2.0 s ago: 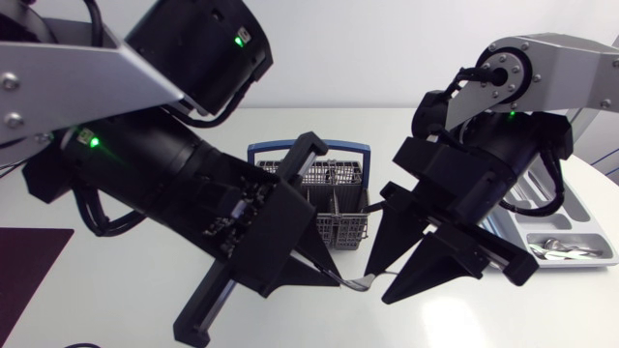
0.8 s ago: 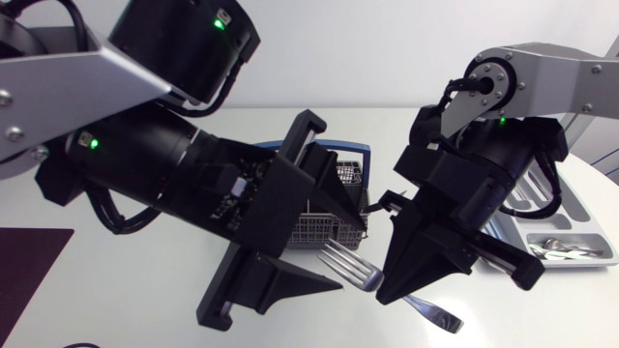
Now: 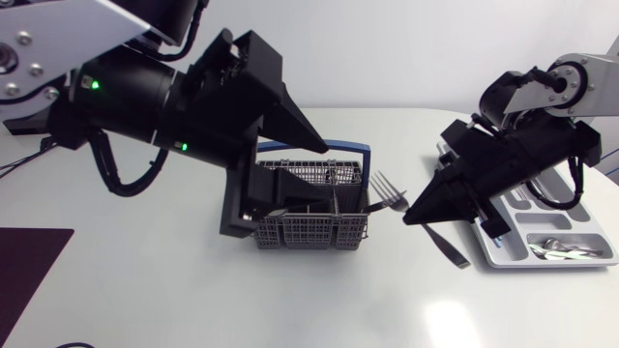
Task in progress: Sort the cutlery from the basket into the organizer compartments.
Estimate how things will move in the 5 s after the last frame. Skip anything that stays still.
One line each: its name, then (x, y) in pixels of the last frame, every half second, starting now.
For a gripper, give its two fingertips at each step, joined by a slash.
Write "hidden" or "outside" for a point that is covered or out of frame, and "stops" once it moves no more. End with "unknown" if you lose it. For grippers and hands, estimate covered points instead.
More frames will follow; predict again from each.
metal fork: (418, 219) (460, 176) (490, 172) (519, 169) (534, 168) (527, 174) (520, 179) (517, 180) stops
robot's left gripper: (327, 161)/(330, 213) (314, 165)/(322, 207) (327, 171)/(340, 209) (342, 177)/(357, 213) (348, 177)/(364, 213) (351, 178)/(367, 214) (353, 179)/(369, 215) (367, 177)/(384, 216) (370, 198)/(381, 232) (382, 191)/(392, 216) (377, 204)/(381, 216)
robot's right gripper: (405, 225)/(405, 225) (451, 178)/(451, 178) (502, 142)/(502, 142) (522, 168)/(522, 168) (537, 160)/(537, 160) (522, 170)/(522, 169) (515, 174)/(521, 173) (512, 164)/(529, 159) (496, 173)/(525, 165) (494, 175)/(524, 166) (488, 171)/(518, 160)

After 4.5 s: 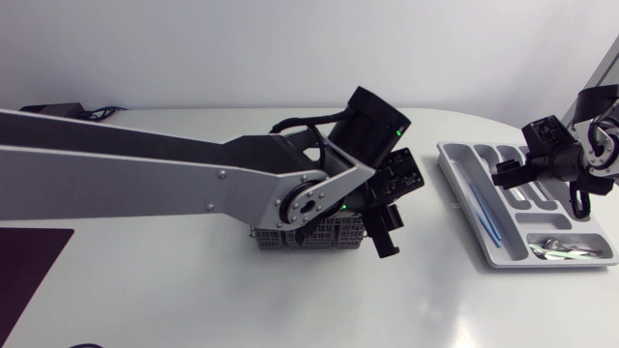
robot's left gripper: (382, 191)/(392, 216) (377, 204)/(381, 216) (374, 200)/(378, 210) (371, 193)/(375, 202) (373, 187)/(376, 193) (370, 182)/(373, 188) (364, 195)/(370, 206) (377, 212)/(386, 231) (376, 206)/(386, 224) (368, 191)/(379, 208) (374, 198)/(375, 200)
robot's right gripper: (494, 175)/(524, 166) (488, 171)/(518, 160) (484, 172)/(514, 161) (484, 173)/(514, 162) (474, 177)/(503, 164) (453, 184)/(481, 167) (452, 188)/(480, 172) (452, 190)/(480, 173) (450, 195)/(477, 178) stops

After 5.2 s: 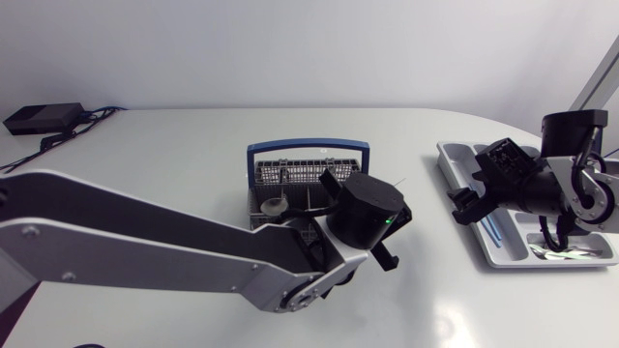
metal table knife: (368, 204) (355, 192) (351, 157) (357, 155) (365, 159) (372, 168) (379, 177) (415, 178) (491, 164) (551, 148) (576, 143)
robot's left gripper: (372, 201)/(372, 202) (362, 193)/(362, 193) (362, 153)/(362, 153) (356, 153)/(356, 153) (370, 159)/(370, 159) (371, 161)/(371, 161) (370, 161)/(377, 167) (309, 87)/(339, 91) (257, 90)/(290, 113) (239, 166)/(255, 210) (248, 179)/(259, 226)
robot's right gripper: (445, 196)/(472, 178) (439, 193)/(467, 173) (414, 198)/(440, 170) (388, 217)/(401, 180) (370, 235)/(374, 195) (362, 238)/(362, 222) (365, 240)/(365, 238) (405, 245)/(405, 243) (483, 207)/(483, 206) (540, 187)/(541, 187) (570, 176)/(572, 175)

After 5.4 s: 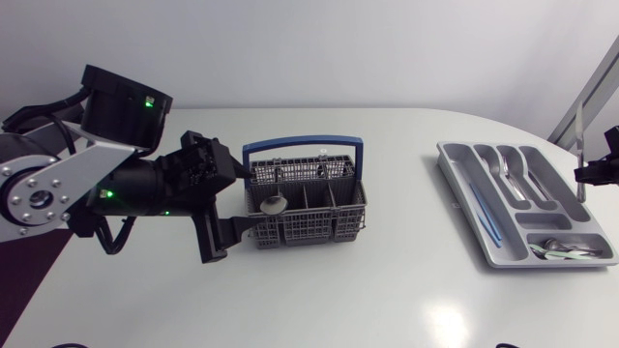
metal table knife: (580, 152) (563, 169) (558, 176) (545, 184) (543, 184) (541, 184) (540, 184) (540, 184) (540, 184) hidden hidden
metal spoon: (275, 212) (275, 212) (275, 212) (275, 212) (275, 212) (275, 212) (275, 212) (275, 209) (274, 190) (278, 169) (303, 203)
robot's left gripper: (252, 183)/(263, 230) (252, 184)/(263, 234) (252, 185)/(263, 235) (249, 181)/(261, 232) (253, 189)/(264, 239) (263, 193)/(273, 236) (278, 211)/(283, 233) (285, 214)/(286, 217) (284, 195)/(285, 198) (283, 154)/(285, 158) (303, 192)/(303, 196)
robot's right gripper: (575, 181)/(577, 181) (560, 200)/(562, 200) (558, 206)/(561, 206) (553, 207)/(560, 207) (549, 184)/(577, 181) (500, 167)/(532, 152) (466, 181)/(497, 159) (463, 185)/(493, 162) (441, 188)/(470, 160) (409, 201)/(434, 163) (379, 241)/(389, 194)

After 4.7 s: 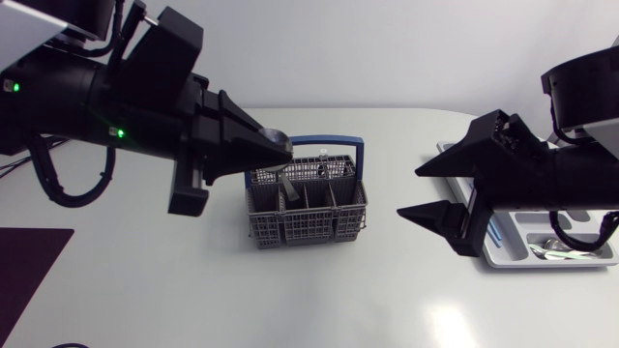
metal spoon: (280, 161) (318, 231) (343, 268) (351, 281) (352, 292) (350, 297) (346, 299) (345, 301) (349, 296) (361, 270) (380, 223)
robot's left gripper: (289, 164)/(290, 167) (328, 234)/(327, 239) (344, 303)/(342, 309) (357, 304)/(355, 310) (350, 324)/(347, 331) (352, 326)/(349, 333) (348, 317)/(343, 326) (353, 290)/(338, 325) (352, 262)/(333, 308) (358, 174)/(344, 243) (334, 149)/(340, 205)
robot's right gripper: (396, 216)/(416, 175) (373, 266)/(374, 217) (387, 308)/(357, 250) (364, 341)/(327, 286) (362, 330)/(344, 311) (352, 324)/(349, 321) (351, 325)/(350, 324) (349, 327)/(349, 327) (349, 324)/(349, 324) (359, 284)/(359, 284) (374, 228)/(374, 228)

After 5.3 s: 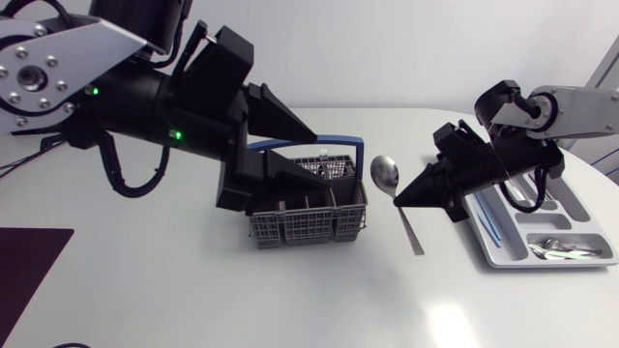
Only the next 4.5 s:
metal spoon: (397, 202) (439, 172) (491, 147) (502, 158) (504, 170) (503, 180) stops
robot's left gripper: (317, 149)/(329, 201) (299, 141)/(317, 193) (293, 144)/(312, 196) (285, 138)/(306, 191) (287, 139)/(309, 194) (287, 139)/(309, 195) (281, 136)/(304, 192) (229, 136)/(256, 182) (201, 158)/(228, 188) (220, 193)/(236, 210)
robot's right gripper: (393, 206)/(393, 206) (435, 173)/(435, 173) (488, 146)/(488, 146) (506, 155)/(506, 155) (501, 169)/(501, 169) (491, 180)/(498, 179) (492, 155)/(517, 151) (449, 154)/(475, 144) (392, 173)/(416, 160) (377, 187)/(391, 179)

